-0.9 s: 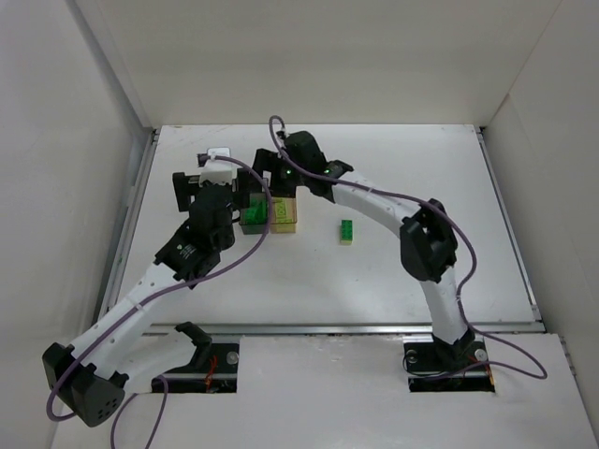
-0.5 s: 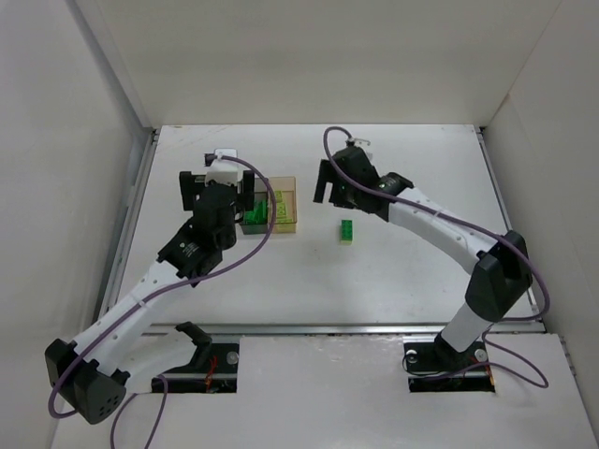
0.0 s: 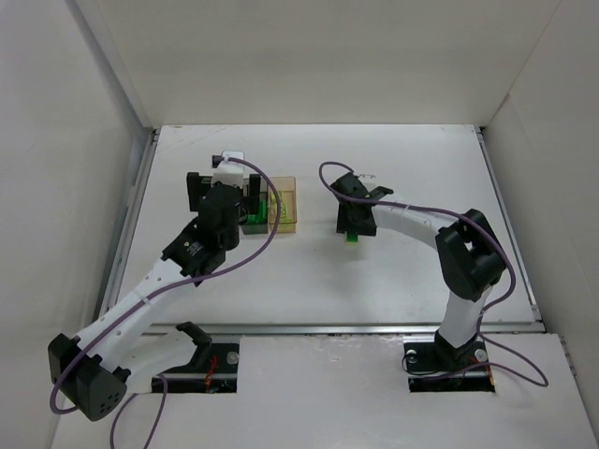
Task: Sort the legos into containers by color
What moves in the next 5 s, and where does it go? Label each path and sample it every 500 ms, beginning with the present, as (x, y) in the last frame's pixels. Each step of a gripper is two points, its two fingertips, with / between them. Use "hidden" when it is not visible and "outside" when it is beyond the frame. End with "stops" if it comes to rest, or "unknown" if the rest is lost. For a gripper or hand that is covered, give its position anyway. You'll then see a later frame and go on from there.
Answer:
dark green lego plate: (352, 232) (351, 232) (357, 167) (346, 158) (336, 165) (332, 165) (328, 168) (319, 174) (309, 177) (313, 179) (320, 182)
lime green lego brick: (352, 240) (351, 239) (351, 174) (338, 166) (329, 172) (325, 173) (322, 175) (313, 180) (302, 184) (307, 186) (314, 190)
robot's left gripper: (205, 185)/(246, 186) (212, 186)/(252, 190) (268, 185)/(296, 213) (312, 167)/(323, 196) (323, 166)/(332, 186) (325, 172)/(329, 180) (291, 178)/(292, 179) (269, 174)/(287, 203) (289, 179)/(295, 193) (294, 180)/(295, 182) (293, 182)/(300, 199)
robot's right gripper: (346, 231)/(364, 233) (348, 230)/(357, 231) (353, 164)/(359, 170) (343, 155)/(346, 162) (335, 161)/(338, 168) (330, 161)/(334, 169) (337, 160)/(341, 167) (317, 171)/(322, 177) (306, 174)/(310, 180) (310, 175)/(315, 181) (318, 179)/(323, 185)

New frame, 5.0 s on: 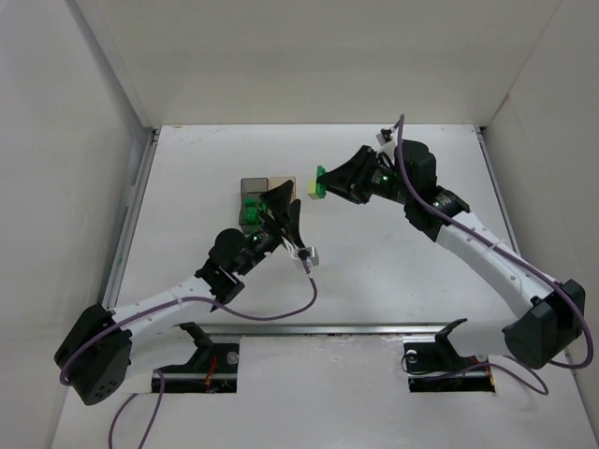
dark green lego plate: (320, 182) (318, 184) (317, 185) (333, 184) (348, 184) (338, 180) hidden hidden (249, 201) hidden hidden
lime green lego brick: (314, 190) (312, 192) (310, 193) (304, 193) (296, 193) (281, 189) (246, 167) (246, 171) hidden hidden hidden
robot's left gripper: (293, 182)/(300, 199) (310, 185)/(315, 197) (311, 187)/(313, 194) (304, 190)/(307, 197) (297, 190)/(300, 198) (289, 189)/(293, 197) (241, 158)/(252, 164) (238, 164)/(249, 170) (286, 194)/(294, 202) (283, 195)/(291, 201) (257, 182)/(288, 196)
robot's right gripper: (318, 179)/(323, 185) (317, 183)/(321, 188) (312, 180)/(317, 185) (341, 178)/(345, 184) (347, 182)/(353, 188) (345, 183)/(351, 189) (263, 175)/(269, 178) (246, 196)/(265, 203) (312, 148)/(331, 159) (355, 159)/(379, 168) (372, 162)/(399, 171)

